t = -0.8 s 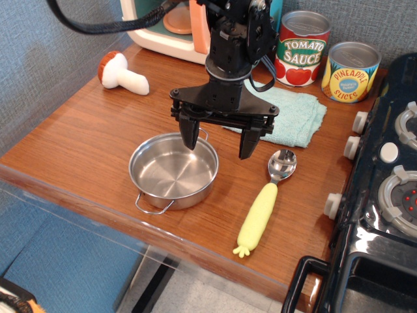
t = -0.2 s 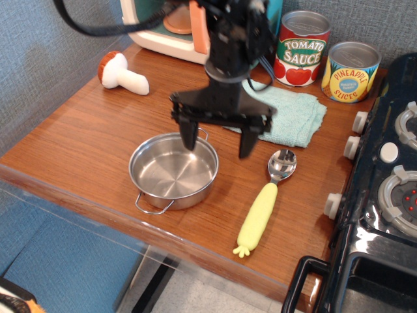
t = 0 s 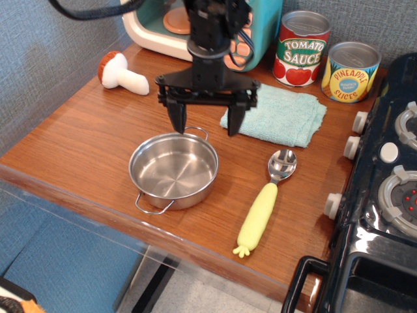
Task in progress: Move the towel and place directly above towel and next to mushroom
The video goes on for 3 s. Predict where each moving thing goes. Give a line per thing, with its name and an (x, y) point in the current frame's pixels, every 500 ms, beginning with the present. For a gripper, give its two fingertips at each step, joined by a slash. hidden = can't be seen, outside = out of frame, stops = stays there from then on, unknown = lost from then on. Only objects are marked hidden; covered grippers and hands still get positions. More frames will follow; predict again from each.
light blue towel: (274, 114) (274, 114) (277, 112) (278, 111) (242, 106) (204, 104) (196, 111)
black robot gripper: (180, 133)/(232, 136) (219, 110)/(267, 110) (239, 111)/(282, 114) (245, 114)/(287, 118) (210, 110)/(251, 111) (173, 108)/(213, 108) (165, 110)/(207, 112)

